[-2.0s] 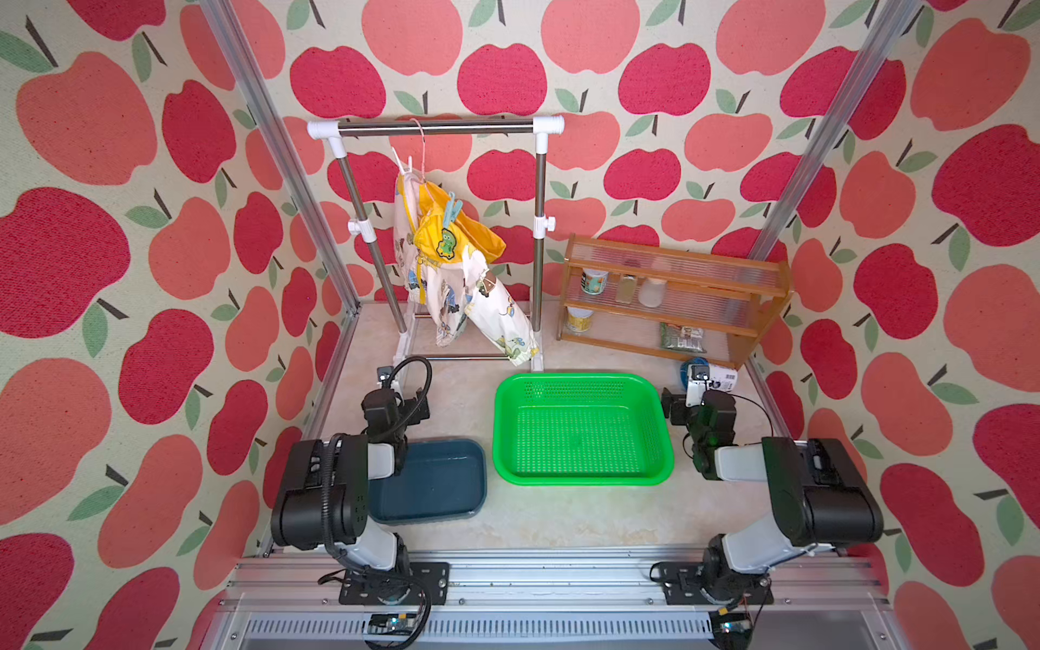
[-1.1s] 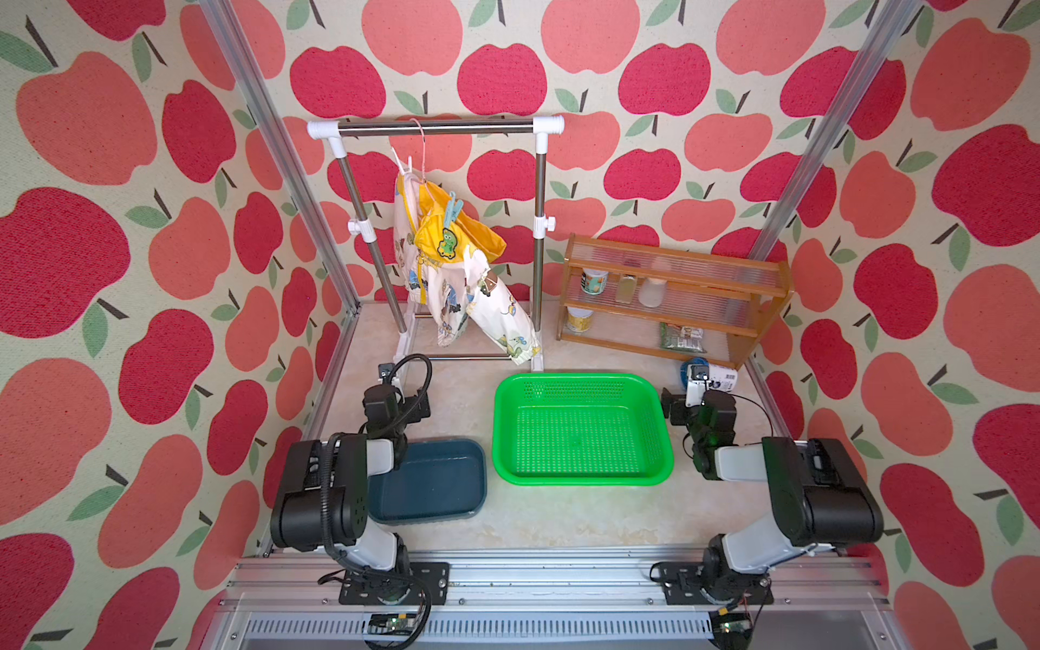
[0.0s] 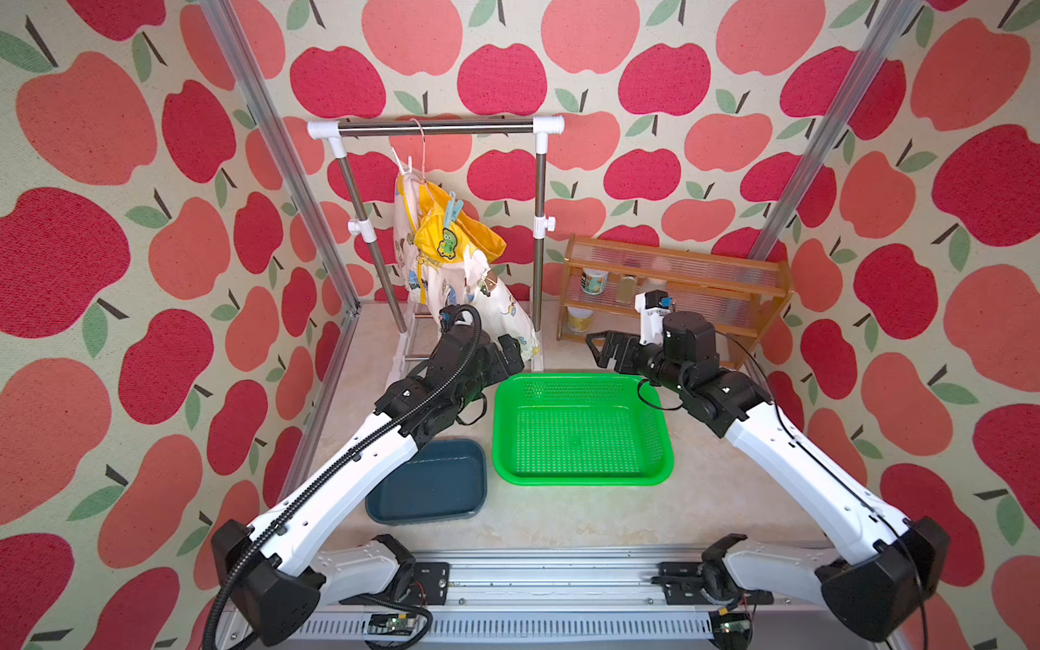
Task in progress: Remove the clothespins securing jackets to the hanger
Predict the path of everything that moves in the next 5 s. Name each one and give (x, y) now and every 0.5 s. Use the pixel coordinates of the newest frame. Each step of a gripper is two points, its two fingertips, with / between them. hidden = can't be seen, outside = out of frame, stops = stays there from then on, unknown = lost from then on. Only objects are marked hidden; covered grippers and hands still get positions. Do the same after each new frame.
light blue clothespin: (452, 211) (452, 211) (452, 211) (452, 211) (452, 211) (452, 211) (452, 211) (455, 209) (458, 207) (457, 198) (455, 188)
robot's left gripper: (476, 359)/(516, 343) (450, 354)/(489, 333) (416, 281)/(460, 265) (406, 264)/(446, 251) (363, 289)/(402, 270) (364, 303)/(401, 283) (358, 313)/(396, 291) (359, 319)/(397, 297) (359, 327)/(396, 304) (361, 331)/(398, 308) (359, 335)/(396, 312)
robot's right gripper: (589, 337)/(623, 342) (573, 331)/(603, 337) (558, 307)/(592, 307) (540, 271)/(572, 267) (489, 251)/(511, 240) (465, 246)/(487, 229) (464, 251)/(479, 240) (475, 238)/(476, 237) (476, 237)/(477, 235) (478, 223)/(479, 222) (479, 213)/(481, 212)

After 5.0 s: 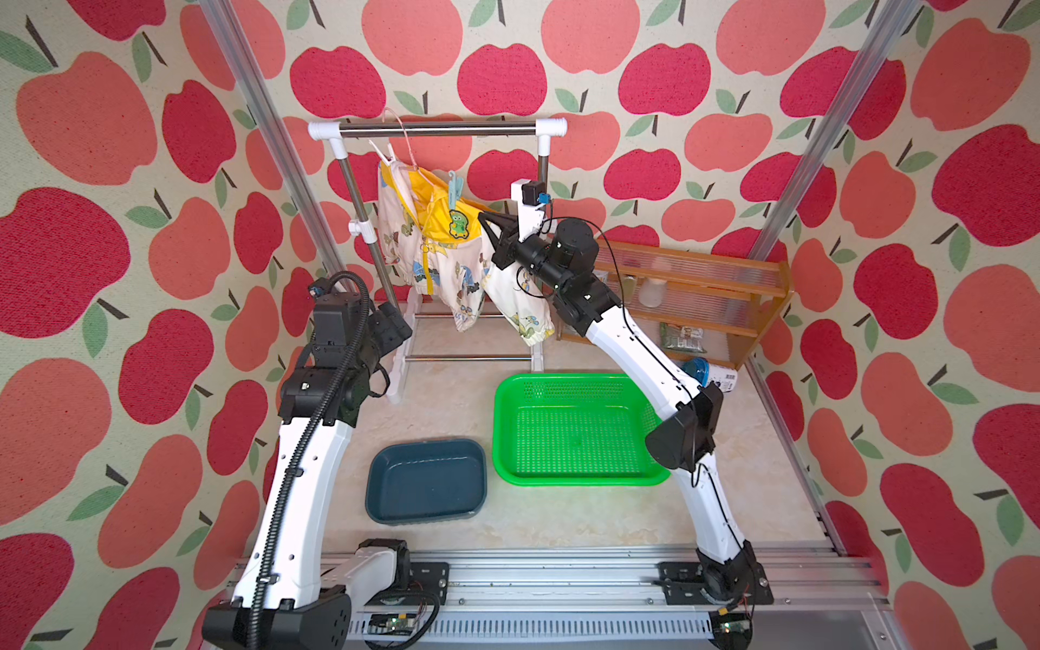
yellow and white printed jacket: (458, 249) (483, 260) (484, 240) (483, 229) (504, 247) (533, 275) (591, 340) (657, 384) (697, 410) (682, 431) (641, 405)
pink hanger: (431, 185) (453, 192) (452, 164) (450, 149) (472, 165) (497, 192) (541, 263) (602, 306) (635, 335) (603, 358) (567, 338)
white clothespin: (387, 156) (414, 169) (413, 149) (408, 133) (428, 146) (451, 173) (492, 250) (542, 284) (569, 304) (554, 344) (523, 334)
light blue clothespin: (455, 188) (476, 193) (479, 162) (481, 149) (504, 167) (530, 194) (578, 257) (645, 303) (682, 331) (640, 353) (598, 322)
robot's left gripper: (359, 335)/(396, 312) (361, 335)/(397, 312) (378, 337)/(415, 315) (368, 348)/(406, 324) (378, 346)/(414, 323) (389, 322)/(425, 300) (462, 288)/(499, 277) (460, 296)/(499, 288) (455, 305)/(495, 295) (452, 308)/(493, 297) (442, 321)/(482, 310)
robot's right gripper: (479, 213)/(481, 212) (500, 215)/(502, 214) (510, 184)/(512, 184) (512, 172)/(514, 171) (521, 192)/(523, 191) (560, 213)/(562, 212) (617, 274)/(619, 273) (697, 322)/(699, 320) (738, 357)/(740, 354) (697, 371)/(698, 369) (642, 322)/(643, 320)

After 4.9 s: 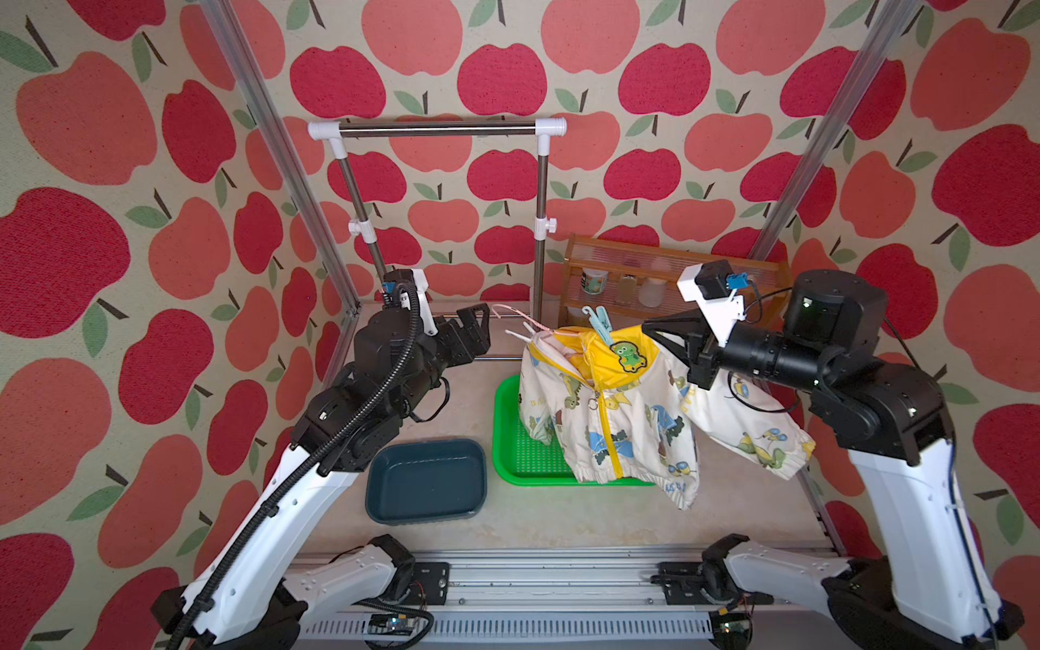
yellow and white printed jacket: (644, 409) (627, 391) (612, 390) (610, 393) (608, 403) (605, 409) stops
pink hanger: (569, 341) (557, 330) (549, 331) (551, 333) (555, 350) (552, 368) (551, 370) (549, 370) stops
white clothespin: (525, 336) (514, 330) (507, 333) (510, 332) (515, 341) (510, 357) (508, 359) (507, 359) (504, 362) stops
light blue clothespin: (600, 325) (589, 313) (579, 314) (581, 319) (578, 343) (564, 364) (562, 367) (561, 367) stops
robot's left gripper: (447, 319)/(487, 308) (442, 335)/(481, 324) (479, 346)/(517, 334) (439, 389)/(464, 361) (451, 372)/(464, 336) (479, 361)/(490, 328) (490, 373)/(504, 341) (492, 374)/(505, 343) (505, 372)/(516, 348) (500, 368)/(512, 350) (500, 372)/(508, 360)
robot's right gripper: (643, 327)/(645, 324) (622, 316)/(623, 314) (607, 321)/(608, 319) (619, 318)/(621, 316) (616, 348)/(617, 346) (598, 368)/(599, 365) stops

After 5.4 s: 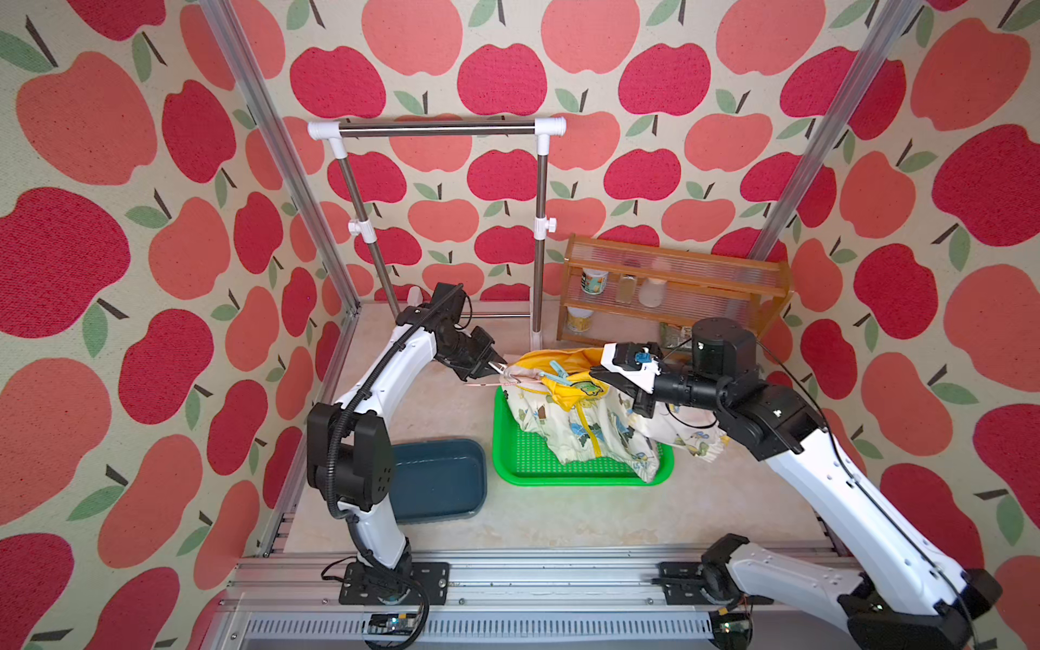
white clothespin: (501, 369) (496, 368) (472, 369) (459, 412) (450, 466) (450, 465) (457, 444) (460, 426) (453, 416) (444, 414) (444, 413)
dark teal tray: (426, 479) (426, 479) (426, 479) (426, 479) (426, 479) (426, 479) (427, 455) (436, 431) (440, 419) stops
robot's left gripper: (500, 371)/(505, 364) (496, 372)/(502, 365) (468, 365)/(473, 358) (436, 435)/(442, 428) (441, 466)/(447, 459) (440, 465)/(446, 458) (449, 444)/(454, 438) (457, 425)/(462, 419) (439, 427)/(467, 400) (418, 399)/(448, 365) (467, 397)/(491, 358)
robot's right gripper: (591, 373)/(592, 370) (590, 374)/(591, 371) (591, 374)/(592, 371) (594, 372)/(595, 369) (594, 372)/(595, 369) (594, 371)/(595, 369) (597, 371)/(598, 368) (597, 370)/(598, 367) (596, 370)/(598, 367) (593, 367)/(594, 364) (559, 380)/(560, 378)

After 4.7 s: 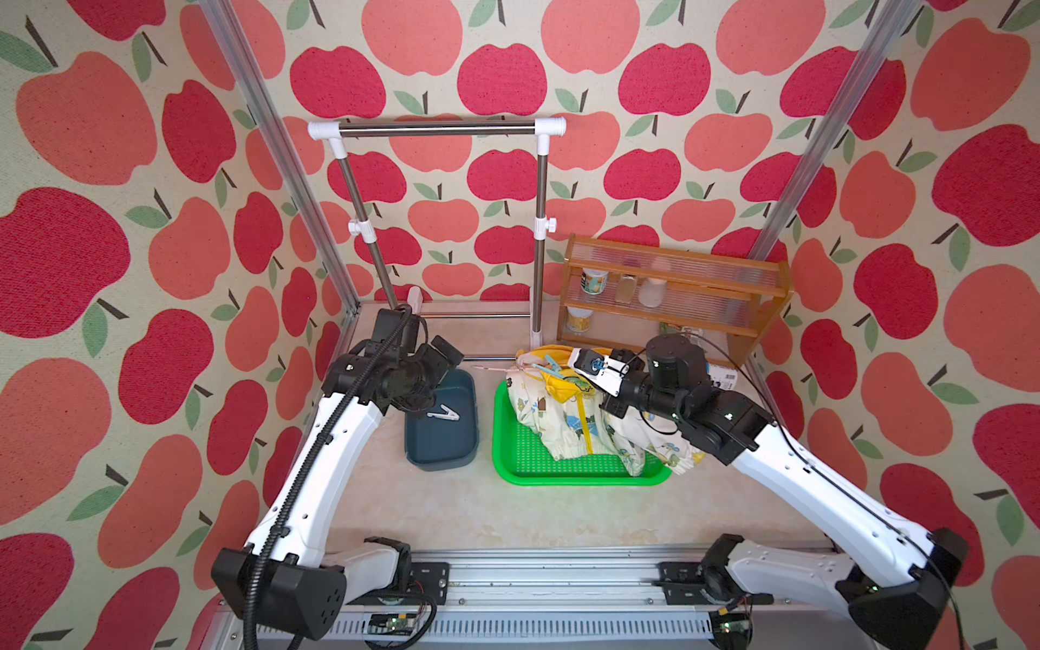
yellow and white printed jacket: (593, 408) (575, 405) (573, 401) (572, 399) (572, 398) (572, 398) (570, 398) (570, 397) (571, 396) (578, 395) (597, 389)
pink hanger: (549, 369) (538, 377) (535, 377) (534, 376) (533, 375) (532, 375) (527, 374) (530, 372) (531, 372) (539, 363) (563, 334)
light blue clothespin: (551, 369) (523, 380) (517, 382) (513, 386) (512, 387) (501, 387) (444, 396) (444, 438) stops
robot's left gripper: (436, 397)/(462, 359) (481, 393)/(501, 355) (502, 393)/(516, 368) (507, 397)/(517, 379) (510, 390)/(514, 381) (502, 387)/(506, 379) (435, 405)/(439, 397) (437, 448)/(446, 433) (430, 452)/(446, 425) (443, 395)/(467, 366) (432, 361)/(463, 334)
robot's right gripper: (578, 371)/(579, 368) (546, 386)/(546, 383) (538, 387)/(538, 384) (534, 389)/(534, 387) (532, 390)/(532, 388) (532, 390)/(533, 388) (545, 376)/(546, 374) (551, 376)/(552, 374) (554, 376)/(555, 373) (564, 374)/(565, 372) (626, 342)/(628, 340)

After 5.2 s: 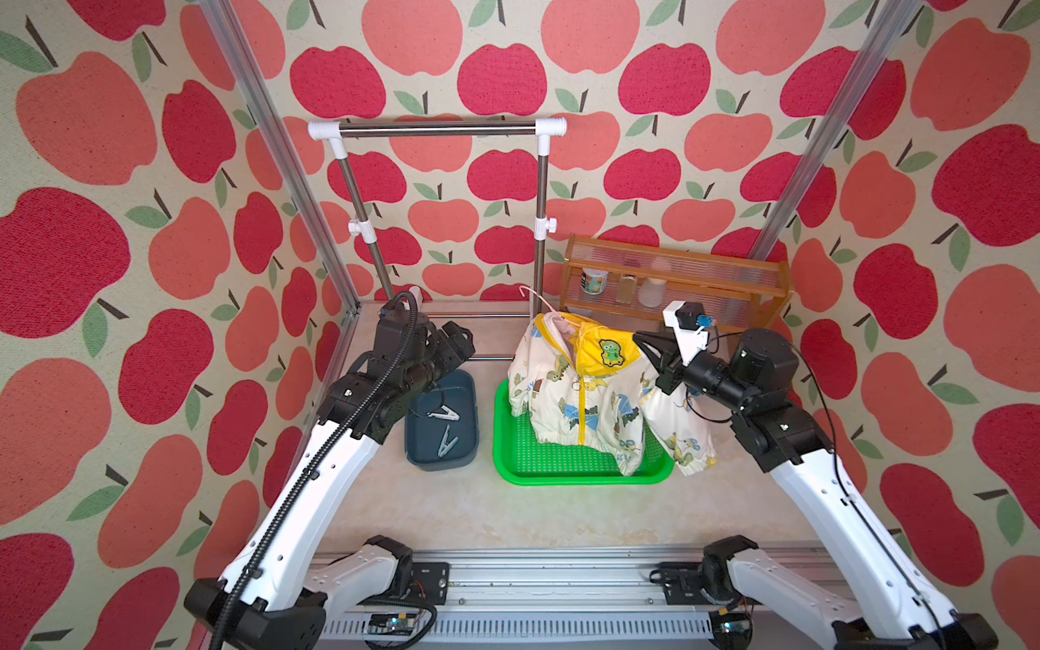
yellow and white printed jacket: (603, 387) (609, 370) (609, 378) (609, 384) (603, 388) (592, 390) (583, 391) (577, 388) (582, 381) (589, 364) (590, 346)
pink hanger: (570, 325) (575, 310) (574, 316) (574, 321) (571, 327) (568, 332) (564, 336) (561, 335) (565, 332) (564, 323) (549, 309)
robot's left gripper: (440, 357)/(470, 334) (496, 347)/(523, 333) (542, 300)/(572, 299) (545, 289)/(568, 289) (566, 290)/(567, 291) (588, 280)/(589, 280) (584, 288)/(585, 288) (580, 291)/(582, 291) (581, 290)/(583, 290) (571, 296)/(572, 296) (527, 257)/(529, 257)
robot's right gripper: (634, 336)/(636, 335) (654, 317)/(655, 316) (651, 320)/(652, 319) (649, 327)/(650, 326) (648, 332)/(659, 322) (632, 332)/(644, 323) (599, 359)/(619, 353) (590, 349)/(610, 346) (617, 336)/(620, 335) (657, 309)/(660, 309) (660, 278)/(662, 278)

